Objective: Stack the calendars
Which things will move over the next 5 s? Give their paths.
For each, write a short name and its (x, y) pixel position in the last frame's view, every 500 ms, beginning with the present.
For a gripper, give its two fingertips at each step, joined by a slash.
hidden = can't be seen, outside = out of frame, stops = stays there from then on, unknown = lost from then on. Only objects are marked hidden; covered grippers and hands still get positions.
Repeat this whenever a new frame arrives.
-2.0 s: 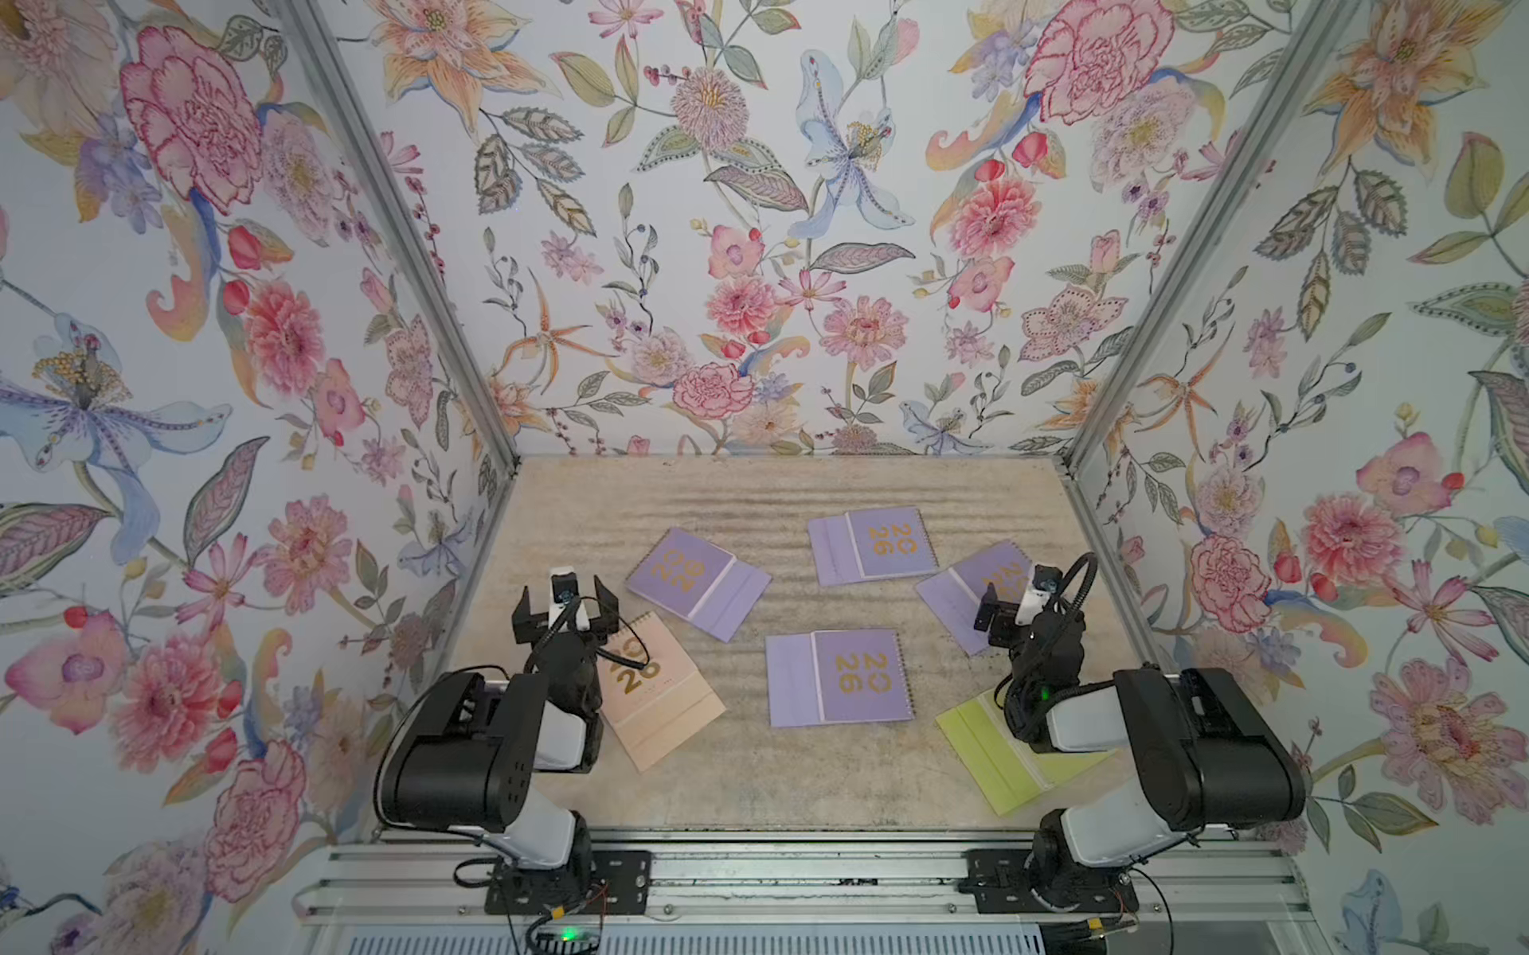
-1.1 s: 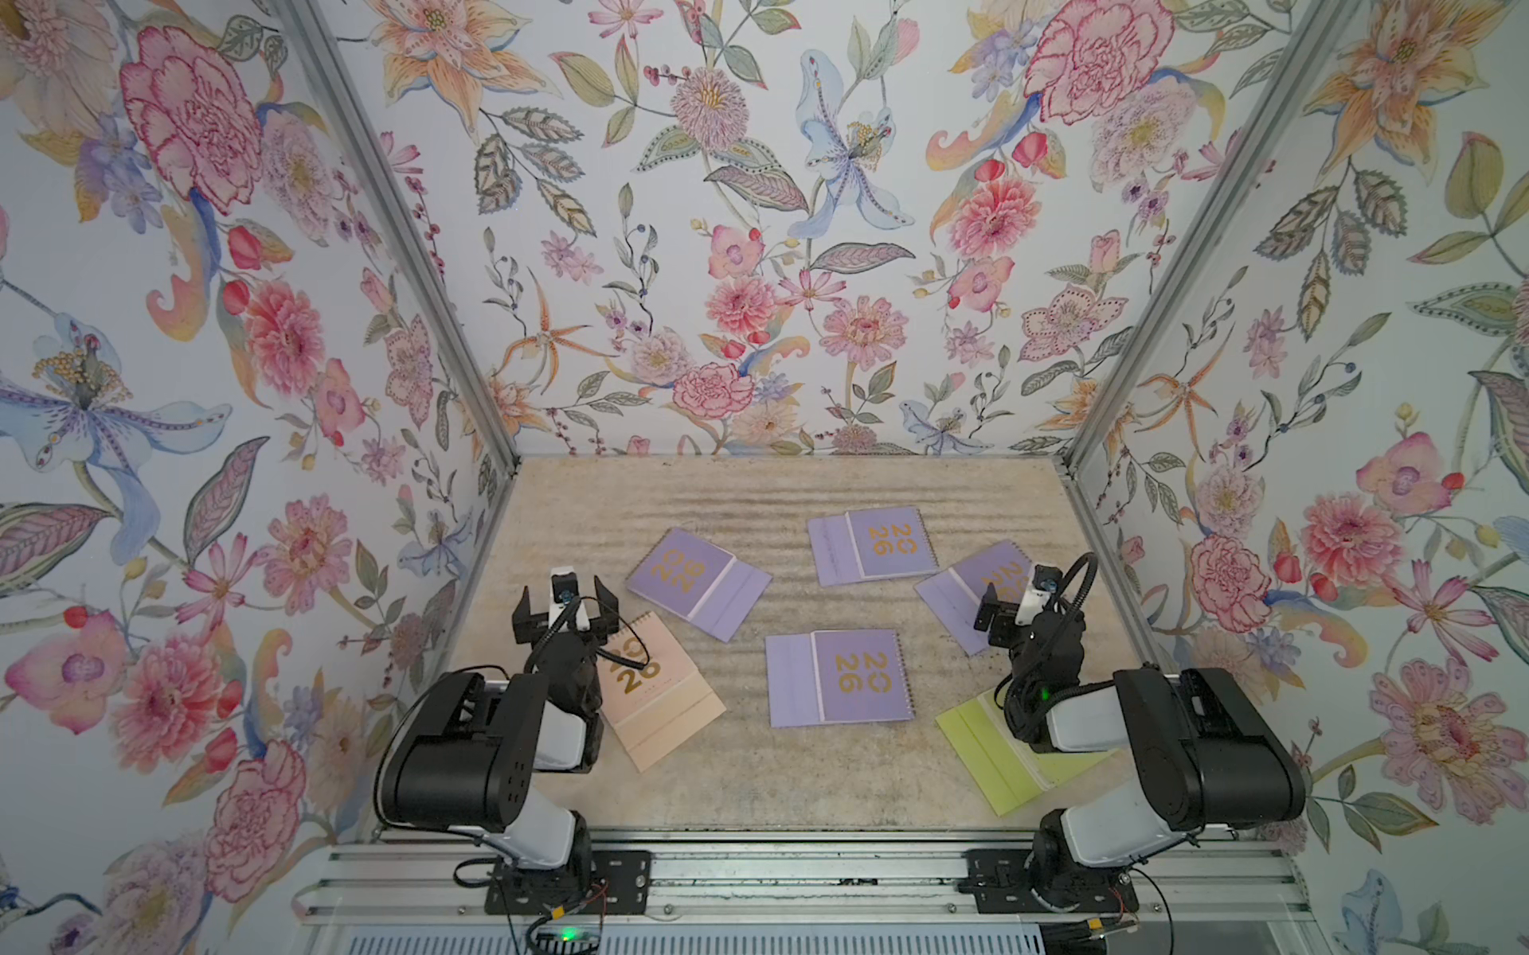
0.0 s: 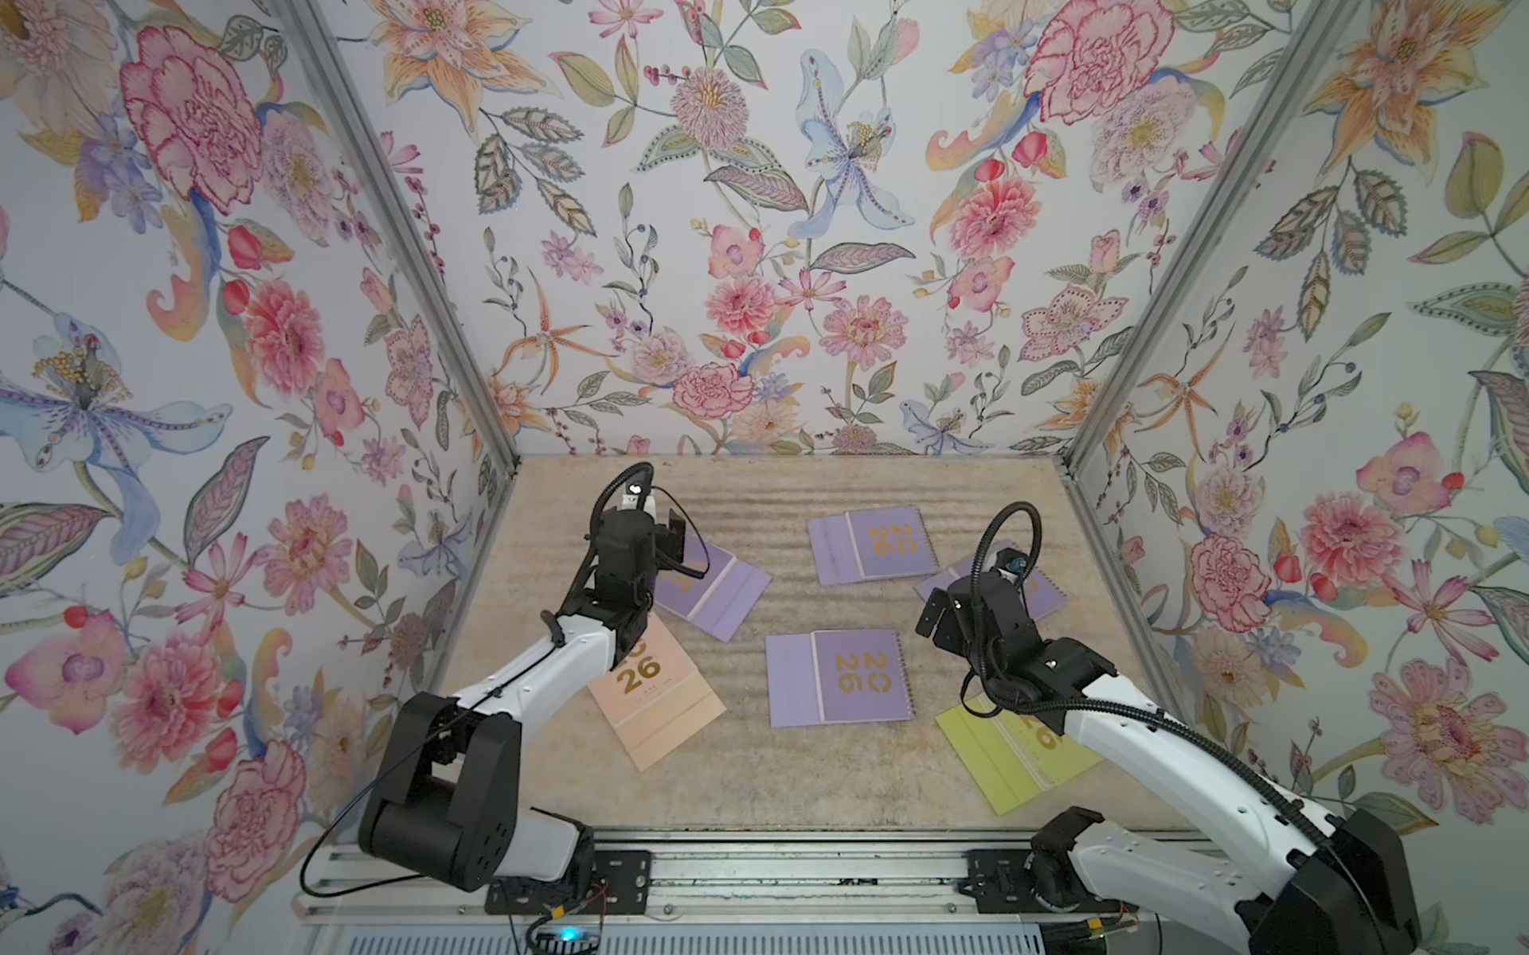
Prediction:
robot's left gripper: (616, 510)/(668, 513) (755, 537)/(769, 540) (802, 563)/(802, 563) (805, 592)/(805, 592) (803, 612)/(803, 612) (796, 643)/(796, 643) (786, 667)/(786, 668) (776, 679)/(776, 679) (769, 680)/(770, 680) (790, 636)/(792, 636) (827, 616)/(828, 616)
robot's right gripper: (931, 600)/(993, 624) (893, 677)/(943, 717) (878, 690)/(919, 736) (855, 667)/(889, 714) (858, 659)/(890, 705) (862, 648)/(896, 691) (840, 630)/(880, 663) (826, 624)/(866, 653) (867, 640)/(911, 673) (971, 650)/(1006, 704) (1037, 689)/(1072, 753)

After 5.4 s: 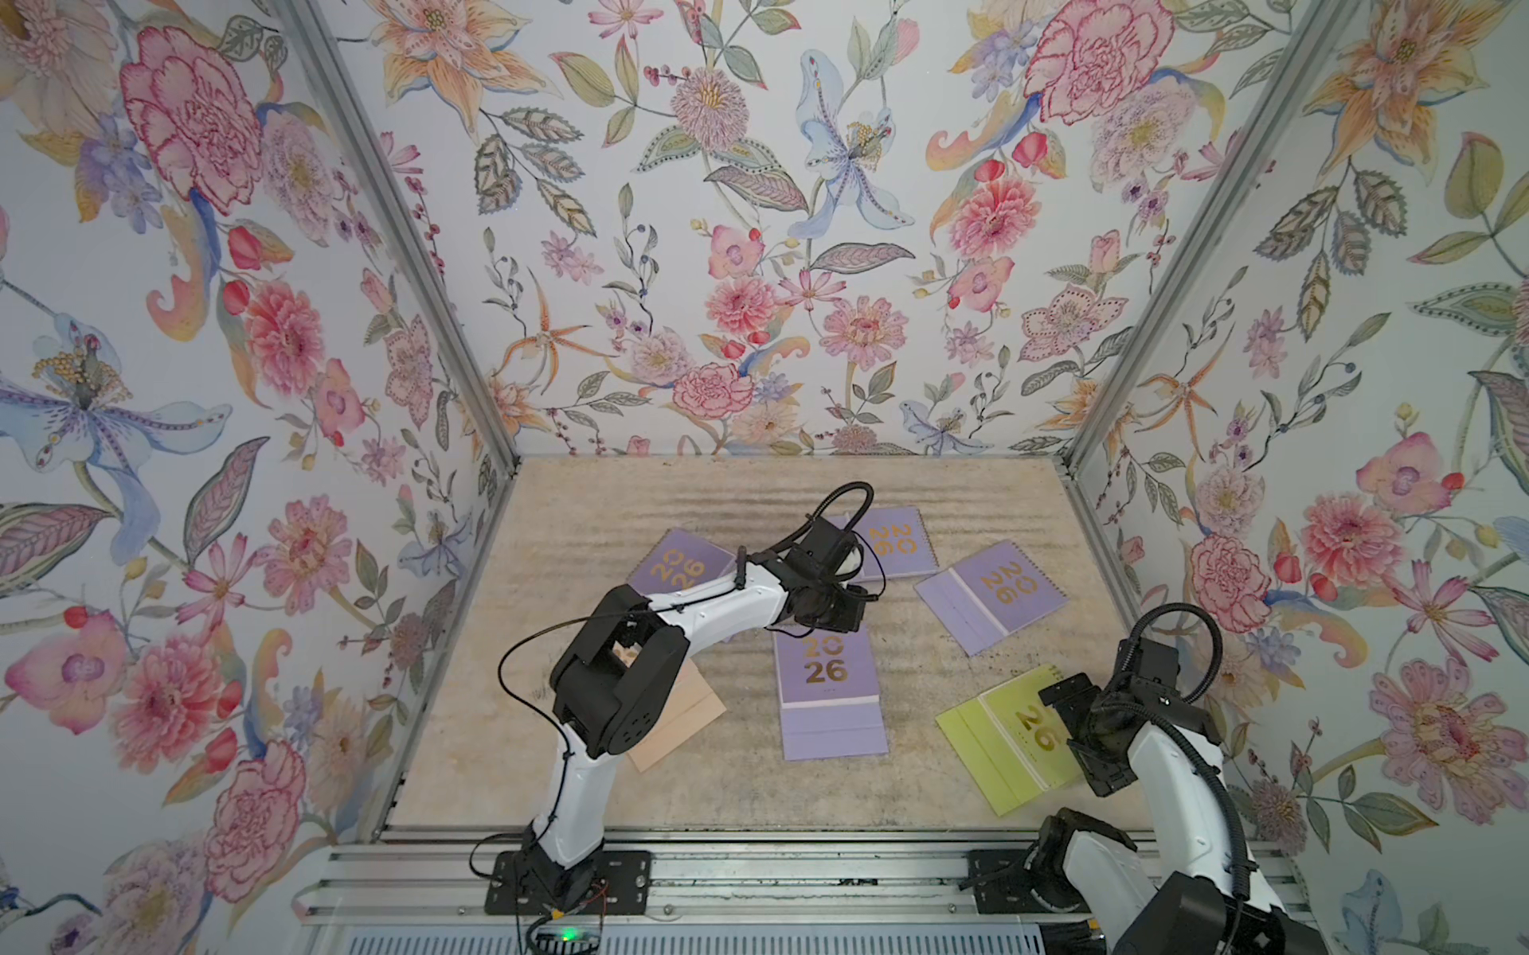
green 2026 calendar: (1022, 738) (1019, 736) (1012, 730) (1006, 721) (1003, 719) (991, 714) (991, 703) (993, 694) (1001, 682) (986, 653) (904, 627)
robot's left gripper: (858, 619)/(859, 619) (916, 617)/(917, 617) (966, 651)/(967, 651) (980, 666)/(980, 666) (982, 668)/(982, 668) (979, 664)/(980, 664) (977, 663)/(977, 663) (973, 663)/(973, 663) (969, 661)/(970, 661) (935, 613)/(936, 613) (818, 593)/(818, 593)
robot's right gripper: (1048, 704)/(1085, 768) (1042, 711)/(1077, 774) (1036, 701)/(1069, 763) (1029, 696)/(1061, 756) (1026, 693)/(1057, 752) (1019, 683)/(1041, 745) (1013, 658)/(1027, 707) (1018, 667)/(1026, 694) (1024, 676)/(1027, 685) (1027, 640)/(1029, 644) (912, 610)/(916, 612)

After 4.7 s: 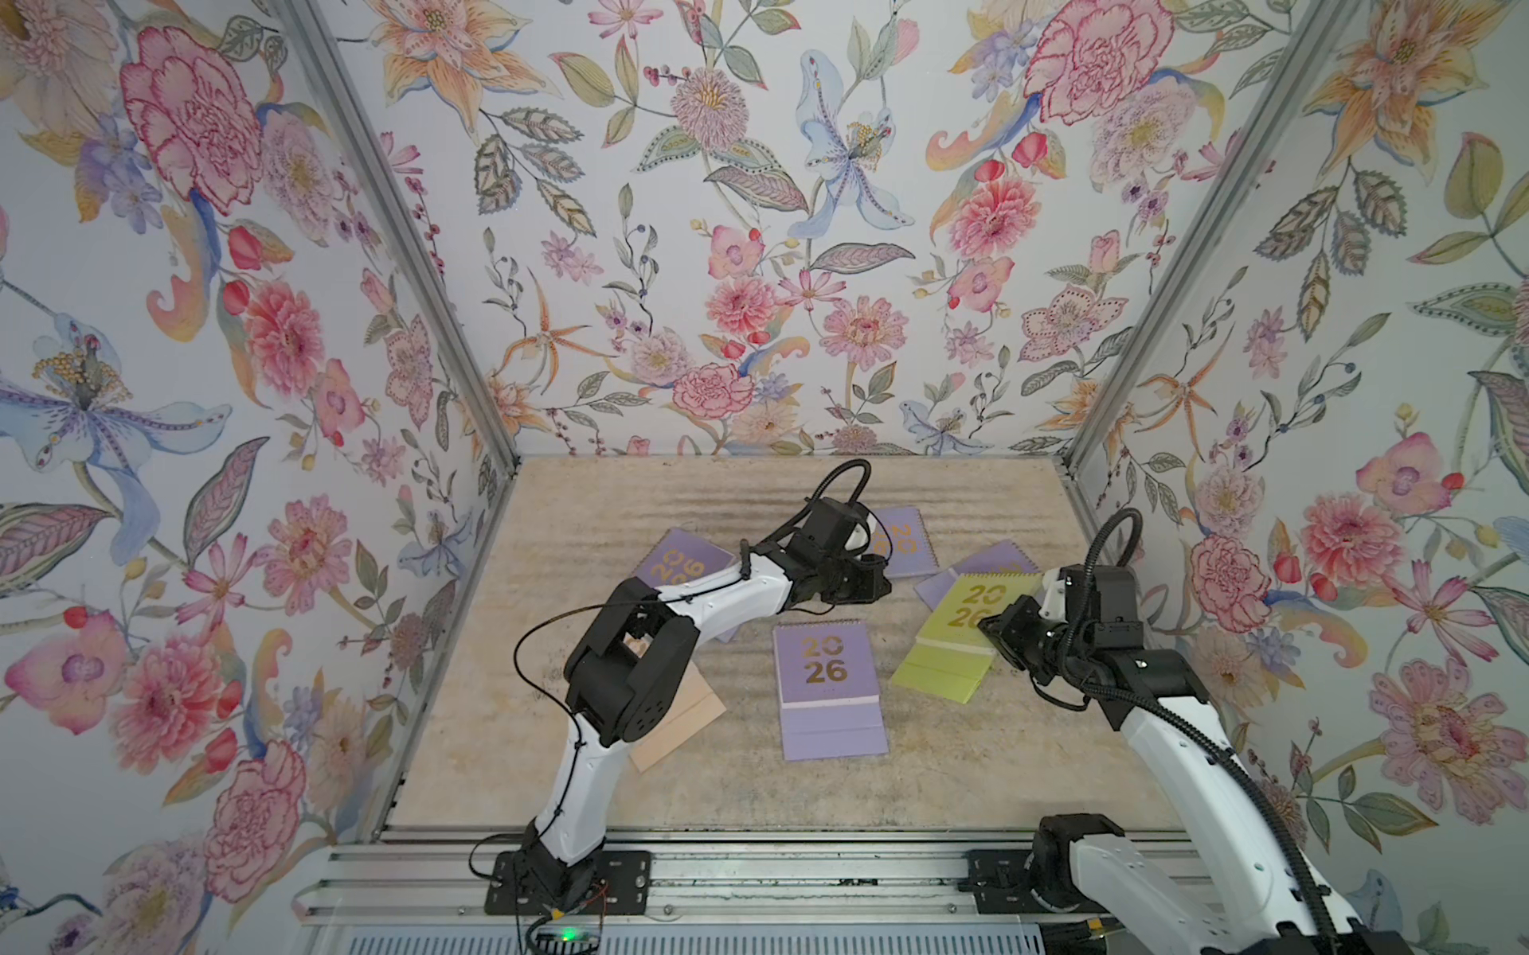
green 2026 calendar: (968, 635) (867, 625) (826, 647) (822, 676) (827, 680) stops
robot's left gripper: (890, 587)/(890, 587) (791, 608)/(791, 608) (771, 645)/(771, 645) (761, 661)/(761, 661) (760, 663)/(760, 663) (769, 665)/(770, 665) (774, 664)/(774, 664) (775, 666)/(775, 666) (774, 667)/(774, 667) (775, 664)/(775, 664) (777, 650)/(777, 650)
robot's right gripper: (982, 623)/(986, 627) (877, 609)/(880, 611) (839, 633)/(842, 634) (834, 658)/(837, 660) (839, 664)/(842, 666) (839, 664)/(841, 666) (842, 661)/(845, 663) (842, 667)/(847, 671) (849, 663)/(857, 670) (849, 663)/(866, 674) (879, 640)/(903, 658)

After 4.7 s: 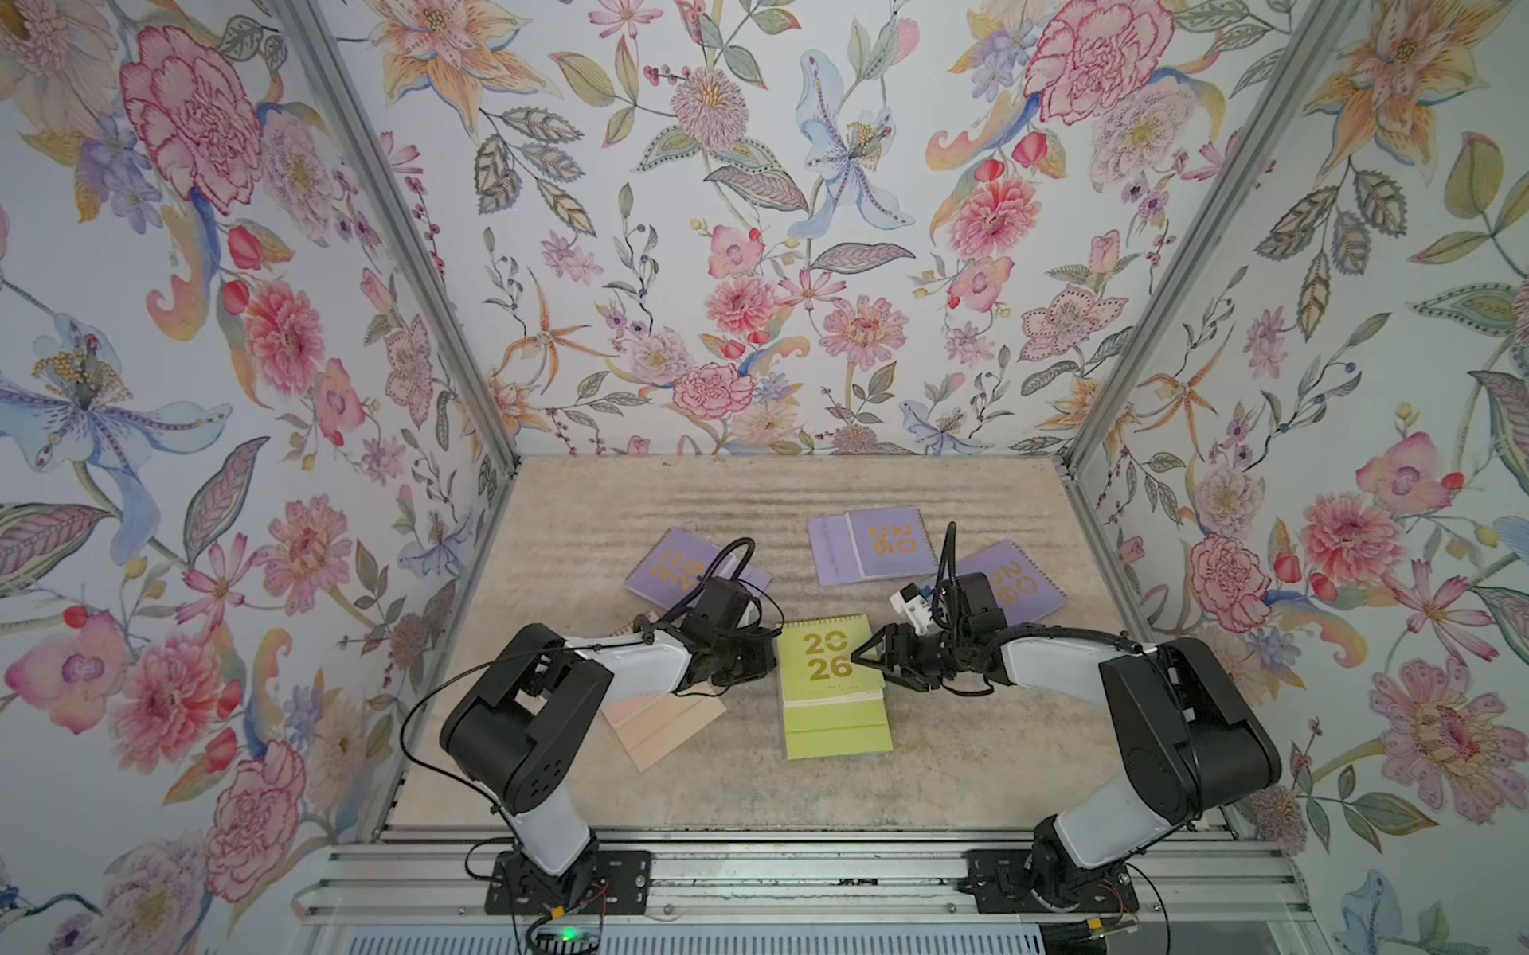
purple 2026 calendar: (991, 597) (991, 597) (991, 597) (991, 597) (991, 597) (989, 601) (975, 610) (965, 615) (961, 611) (958, 603) (952, 588)
robot's left gripper: (775, 663)/(775, 663) (783, 626)/(783, 626) (819, 572)/(819, 572) (863, 564)/(863, 564) (869, 567)/(869, 567) (876, 573)/(876, 573) (890, 574)/(890, 574) (891, 597)/(892, 597) (893, 597)/(893, 597) (892, 594)/(893, 594) (891, 572)/(897, 572)
robot's right gripper: (853, 658)/(874, 672) (920, 615)/(944, 638) (1008, 602)/(1031, 640) (1029, 523)/(1050, 558) (1016, 535)/(1040, 569) (1018, 550)/(1046, 583) (1006, 579)/(1037, 611) (999, 587)/(1028, 618) (995, 592)/(1022, 619) (978, 579)/(986, 597) (984, 569)/(986, 572)

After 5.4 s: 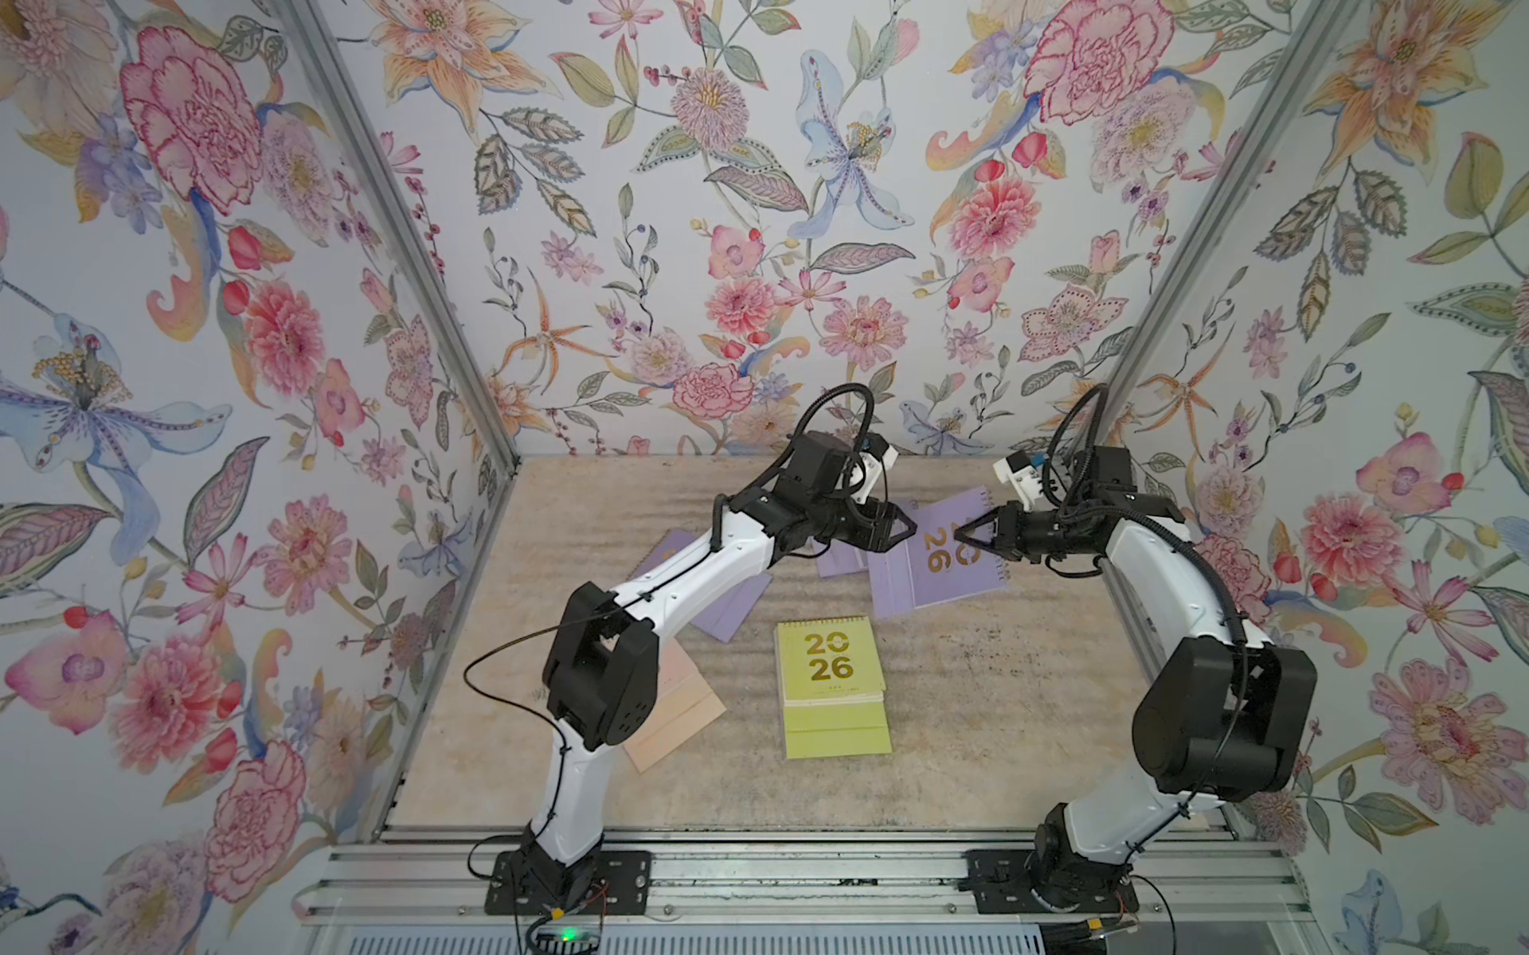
purple 2026 calendar: (934, 552) (898, 543) (882, 552) (871, 563) (863, 568) (852, 562) (851, 557) (853, 567) (849, 570) (844, 609) (840, 653)
robot's left gripper: (888, 519)/(912, 526) (831, 496)/(850, 518) (840, 479)/(855, 516) (848, 491)/(859, 527) (869, 526)/(870, 533) (865, 517)/(867, 522) (827, 492)/(830, 492) (817, 513)/(818, 511) (806, 523)/(807, 520) (797, 544)/(800, 532) (766, 592)/(776, 577)
robot's right gripper: (957, 534)/(959, 536) (921, 521)/(924, 520) (888, 546)/(891, 542) (885, 554)/(887, 549) (878, 556)/(880, 550) (875, 560)/(891, 519) (924, 529)/(967, 522) (892, 529)/(913, 549) (875, 522)/(880, 530) (872, 532)/(873, 534) (869, 596)/(871, 597)

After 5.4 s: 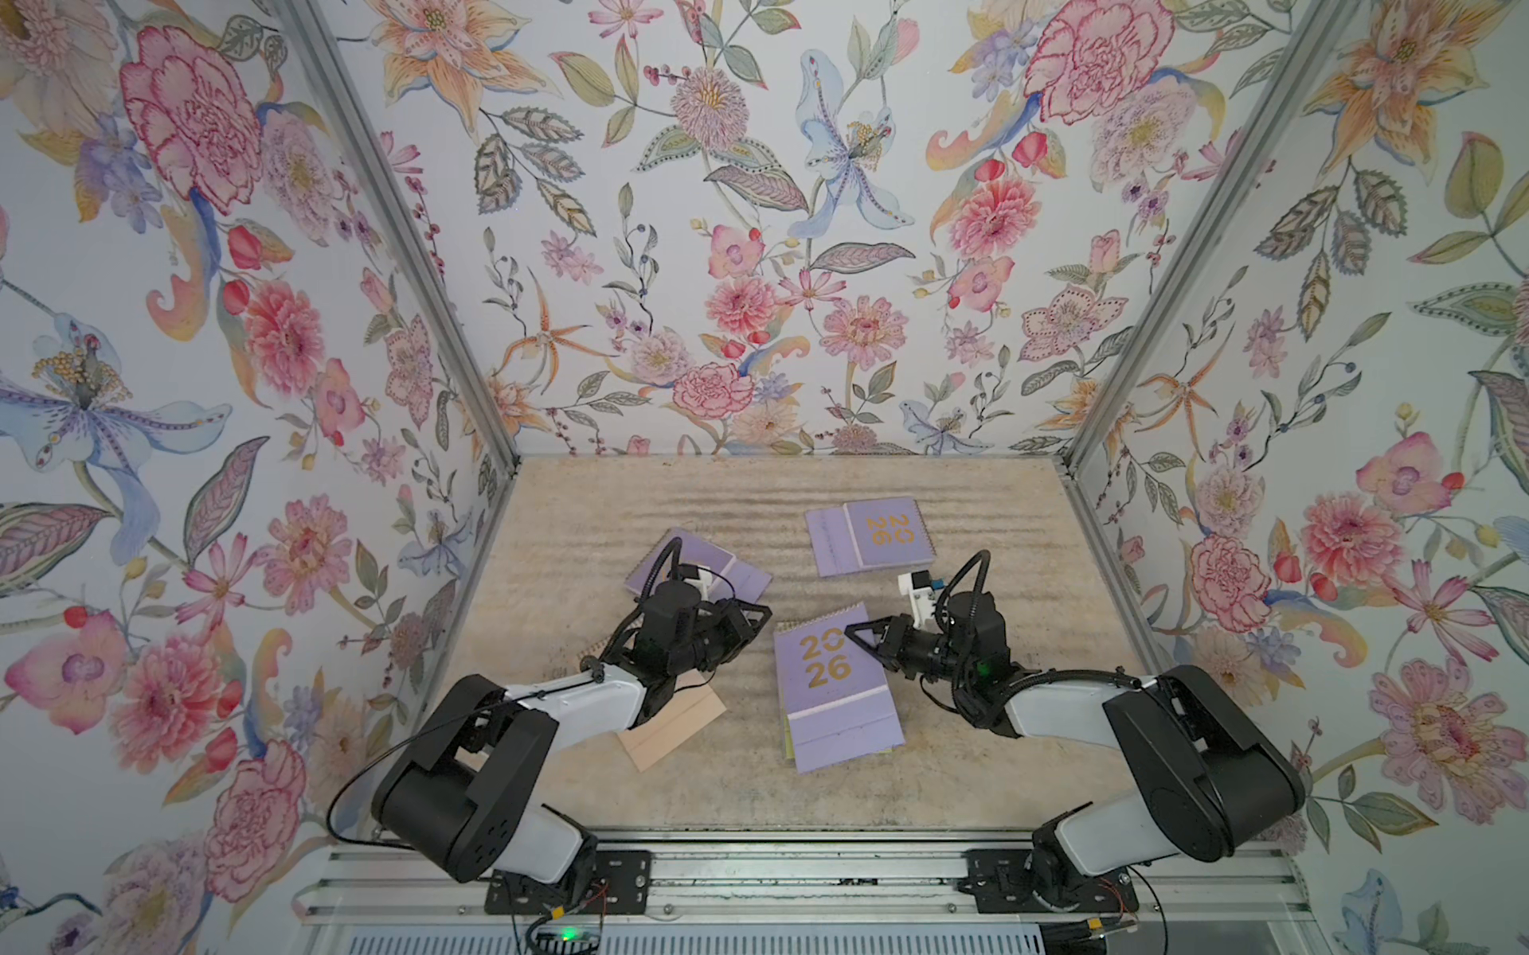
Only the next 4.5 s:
robot's left gripper: (757, 623)/(769, 611) (754, 648)/(762, 640) (765, 666)/(772, 660) (770, 661)/(777, 655) (770, 662)/(777, 656) (772, 663)/(779, 657) (771, 661)/(778, 654) (759, 639)/(767, 631) (773, 554)/(783, 544) (800, 485)/(815, 470)
robot's right gripper: (847, 629)/(849, 631) (847, 624)/(849, 626) (850, 631)/(851, 633) (849, 631)/(851, 632) (848, 631)/(853, 638) (850, 622)/(862, 635) (849, 620)/(870, 637) (887, 590)/(915, 614) (933, 537)/(959, 573) (932, 523)/(952, 566)

